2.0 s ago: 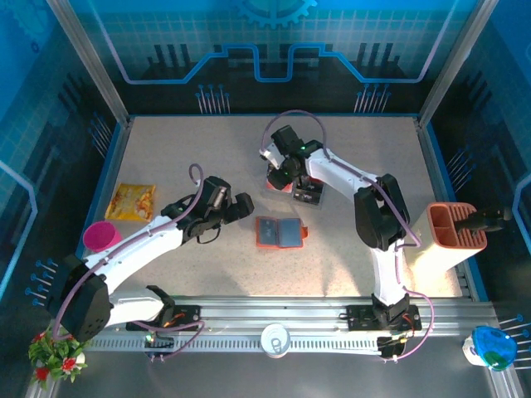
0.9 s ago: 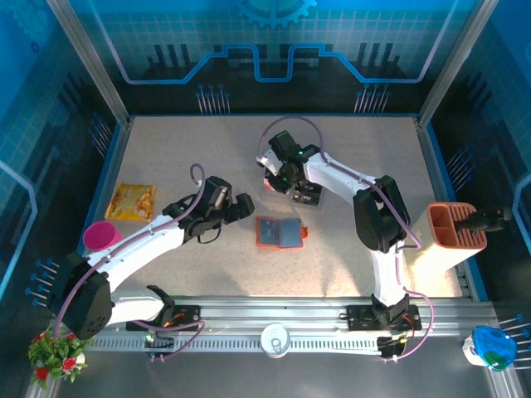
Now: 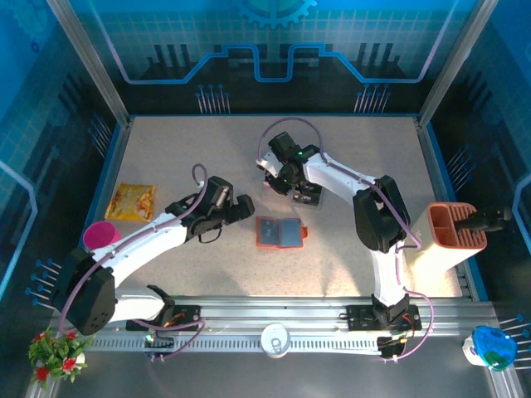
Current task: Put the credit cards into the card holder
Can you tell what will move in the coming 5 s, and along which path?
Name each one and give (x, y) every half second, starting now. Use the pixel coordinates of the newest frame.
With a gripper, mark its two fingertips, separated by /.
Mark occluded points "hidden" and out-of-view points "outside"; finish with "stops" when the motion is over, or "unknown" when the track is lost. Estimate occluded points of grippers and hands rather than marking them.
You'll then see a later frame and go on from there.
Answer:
red and white credit card: (277, 184) hidden hidden hidden (272, 168) (281, 189) (290, 211) (289, 218) (285, 220) (282, 221) (281, 223)
robot's left gripper: (221, 217)/(248, 207) (223, 215)/(249, 205) (223, 215)/(249, 205) (224, 215)/(250, 205) (224, 214)/(251, 205) (229, 213)/(256, 205) (240, 219)/(269, 218) (239, 225)/(268, 228) (230, 229)/(259, 233) (227, 232)/(256, 236) (227, 232)/(256, 236)
robot's right gripper: (277, 188)/(280, 184) (277, 185)/(278, 182) (277, 185)/(278, 183) (277, 185)/(277, 184) (275, 172)/(275, 172) (281, 180)/(281, 180) (294, 213)/(295, 213) (294, 217)/(295, 217) (290, 221)/(290, 221) (288, 222)/(288, 222) (286, 224)/(286, 224)

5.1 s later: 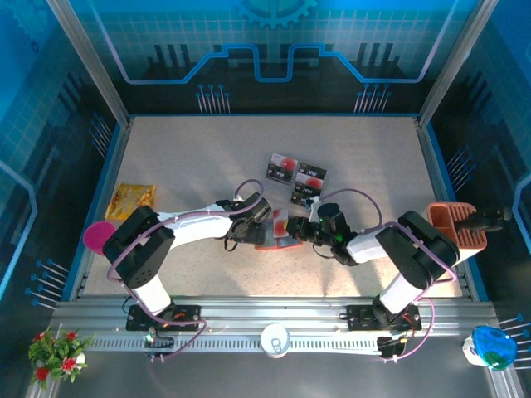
red and white credit card: (280, 223) (280, 225) (280, 227) (281, 230) (282, 231) (281, 232) (280, 233) (277, 233) (274, 233) (272, 233) (270, 233)
robot's right gripper: (285, 224)/(286, 224) (286, 225)/(286, 225) (285, 227)/(285, 227) (287, 230)/(287, 230) (288, 233)/(288, 233) (286, 234)/(287, 234) (287, 235)/(287, 235) (280, 234)/(282, 235) (283, 230)/(287, 230) (281, 233)/(282, 233) (273, 234)/(273, 234)

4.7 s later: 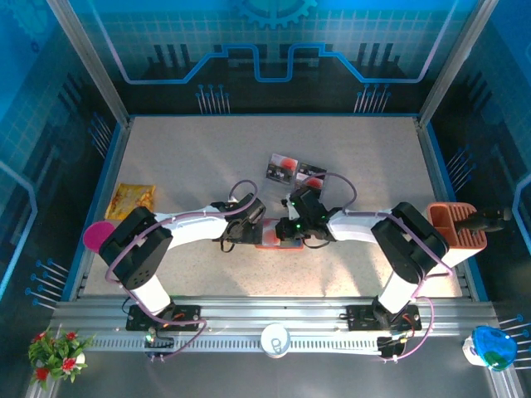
robot's left gripper: (225, 234)/(253, 236) (224, 233)/(252, 234) (221, 232)/(249, 231) (220, 234)/(249, 234) (221, 234)/(249, 234) (217, 231)/(245, 229) (217, 231)/(245, 230) (217, 231)/(245, 231) (216, 226)/(245, 225) (233, 222)/(262, 220) (240, 229)/(269, 229)
robot's right gripper: (277, 233)/(278, 233) (274, 232)/(275, 232) (278, 230)/(278, 230) (274, 229)/(275, 229) (271, 228)/(272, 228) (275, 223)/(276, 223) (275, 228)/(276, 227) (271, 230)/(272, 230) (279, 217)/(279, 216) (290, 221)/(290, 221) (288, 226)/(289, 226)

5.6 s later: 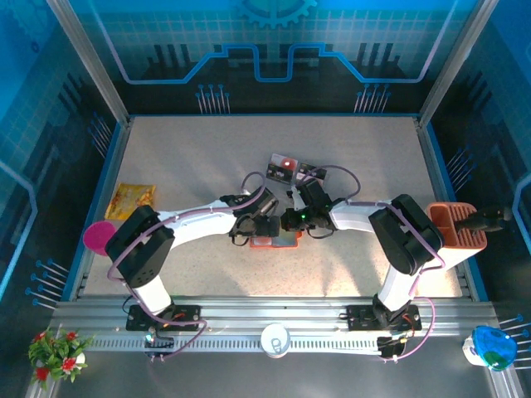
robot's left gripper: (243, 229)/(271, 230) (242, 232)/(270, 233) (241, 233)/(269, 234) (239, 231)/(267, 233) (224, 221)/(253, 219) (211, 226)/(239, 221) (212, 226)/(240, 220) (215, 224)/(243, 218) stops
robot's right gripper: (282, 225)/(283, 225) (283, 225)/(284, 225) (281, 225)/(286, 225) (278, 225)/(282, 226) (264, 223)/(272, 224) (254, 229)/(263, 230) (253, 224)/(262, 225) (281, 189)/(290, 190) (301, 192)/(308, 188) (304, 198)/(311, 193) (304, 199)/(308, 195)

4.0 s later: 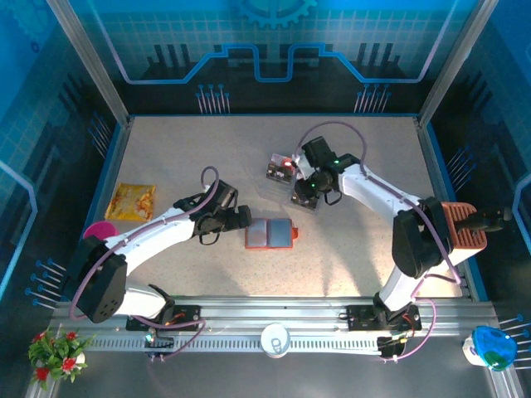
black VIP credit card: (304, 200) (303, 200) (303, 201) (302, 201) (300, 199) (299, 198) (292, 190) (282, 213) (278, 216) (274, 219) (271, 222)
robot's left gripper: (216, 224)/(244, 219) (217, 225)/(245, 220) (217, 226)/(245, 220) (217, 226)/(245, 220) (217, 226)/(245, 220) (217, 225)/(245, 220) (218, 224)/(246, 219) (229, 231)/(257, 230) (224, 234)/(252, 235) (220, 237)/(249, 238) (220, 238)/(249, 239)
robot's right gripper: (301, 193)/(308, 189) (304, 199)/(311, 193) (304, 199)/(308, 196) (305, 198)/(306, 197) (303, 199)/(304, 198) (301, 199)/(302, 199) (293, 187)/(294, 187) (289, 211)/(289, 211) (285, 217)/(286, 217) (280, 220)/(280, 220) (279, 222)/(279, 222)

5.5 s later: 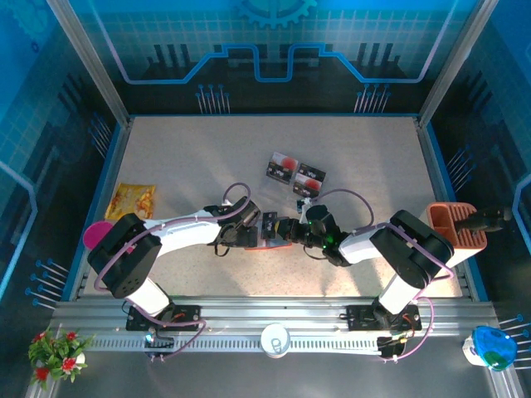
black VIP credit card: (269, 226) (270, 230) (270, 233) (268, 234) (261, 234) (258, 235) stops
robot's left gripper: (220, 238)/(248, 239) (220, 238)/(249, 239) (220, 238)/(249, 239) (220, 238)/(249, 239) (220, 238)/(249, 239) (213, 230)/(242, 228) (204, 231)/(233, 228) (207, 235)/(236, 233) stops
robot's right gripper: (277, 226)/(277, 226) (278, 231)/(279, 231) (279, 235)/(280, 235) (277, 235)/(277, 235) (270, 235)/(271, 236) (266, 232)/(270, 232) (264, 226)/(265, 226) (263, 231)/(264, 231) stops

